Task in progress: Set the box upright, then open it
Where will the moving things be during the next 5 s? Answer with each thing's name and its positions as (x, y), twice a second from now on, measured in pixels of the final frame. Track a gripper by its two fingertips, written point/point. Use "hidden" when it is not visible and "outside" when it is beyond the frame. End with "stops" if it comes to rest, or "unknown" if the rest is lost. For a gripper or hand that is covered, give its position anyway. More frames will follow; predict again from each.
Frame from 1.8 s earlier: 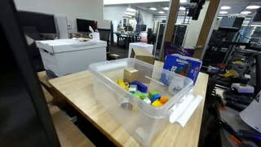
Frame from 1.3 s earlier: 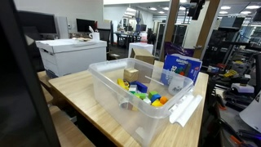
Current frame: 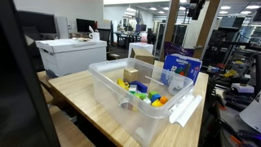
gripper: (195, 20)/(190, 18) (193, 21)/(188, 21) (189, 25)/(184, 25) (185, 28)/(178, 29) (179, 33)/(170, 37) (173, 34)/(162, 40) (164, 28)/(152, 33) (157, 31)/(144, 39) (153, 36)/(139, 45) (149, 36)/(134, 44) (149, 36)/(135, 43)

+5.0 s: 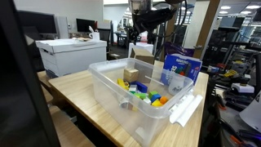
brown cardboard box: (142, 66) (142, 66) (142, 66) (143, 65) (147, 65) (150, 66) (151, 67) (151, 67) (150, 66) (149, 66) (148, 65)
gripper: (149, 36)/(135, 43) (150, 37)/(135, 44) (149, 42)/(135, 49) (147, 47)/(134, 52) (147, 48)/(140, 52) (148, 50)/(146, 51) (149, 51)/(143, 54) (150, 49)/(140, 55) (152, 48)/(142, 56) (151, 50)/(145, 55) (150, 50)/(147, 52)

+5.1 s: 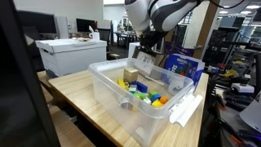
brown cardboard box: (147, 65) (143, 66) (140, 67) (137, 67) stops
gripper: (150, 50)/(148, 51) (150, 50)/(149, 50) (147, 53)/(147, 53) (144, 56)/(143, 56) (144, 59)/(144, 59) (147, 58)/(145, 60) (147, 53)/(142, 56) (147, 52)/(139, 55) (147, 56)/(137, 56) (144, 58)/(135, 57) (145, 62)/(136, 61)

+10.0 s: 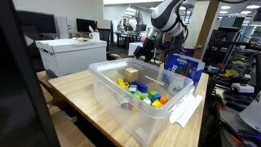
gripper: (143, 65)/(134, 63) (142, 65)/(133, 61) (141, 65)/(132, 59) (141, 65)/(132, 57) (140, 64)/(130, 56) (138, 62)/(130, 57) (137, 55)/(130, 53) (133, 46)/(127, 46) (129, 45)/(125, 43) (132, 50)/(133, 51) (138, 52)/(139, 57)

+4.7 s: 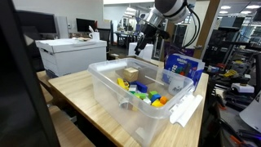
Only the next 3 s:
gripper: (135, 52)/(136, 55) (138, 51)/(139, 57) (138, 42)/(135, 50) (142, 39)/(136, 47) (152, 33)/(143, 41) (163, 28)/(150, 36) (166, 24)/(151, 29)

